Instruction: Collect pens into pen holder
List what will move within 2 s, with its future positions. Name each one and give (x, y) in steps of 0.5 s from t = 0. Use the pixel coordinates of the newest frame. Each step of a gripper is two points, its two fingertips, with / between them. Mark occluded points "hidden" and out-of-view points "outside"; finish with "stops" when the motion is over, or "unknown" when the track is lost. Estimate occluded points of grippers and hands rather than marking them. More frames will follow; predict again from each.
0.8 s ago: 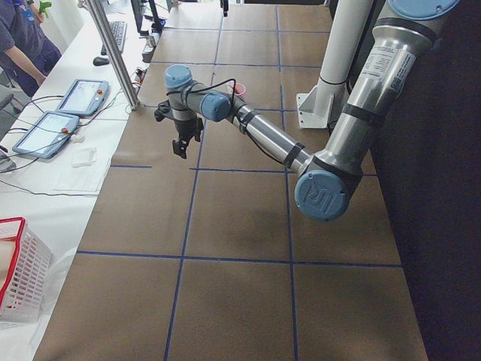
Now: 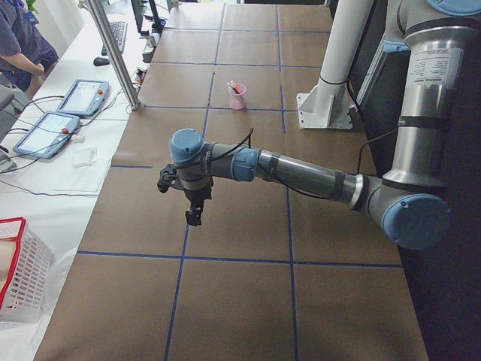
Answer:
robot's left gripper: (206, 229)/(214, 205) (222, 241)/(228, 216) (233, 248)/(237, 222) stops

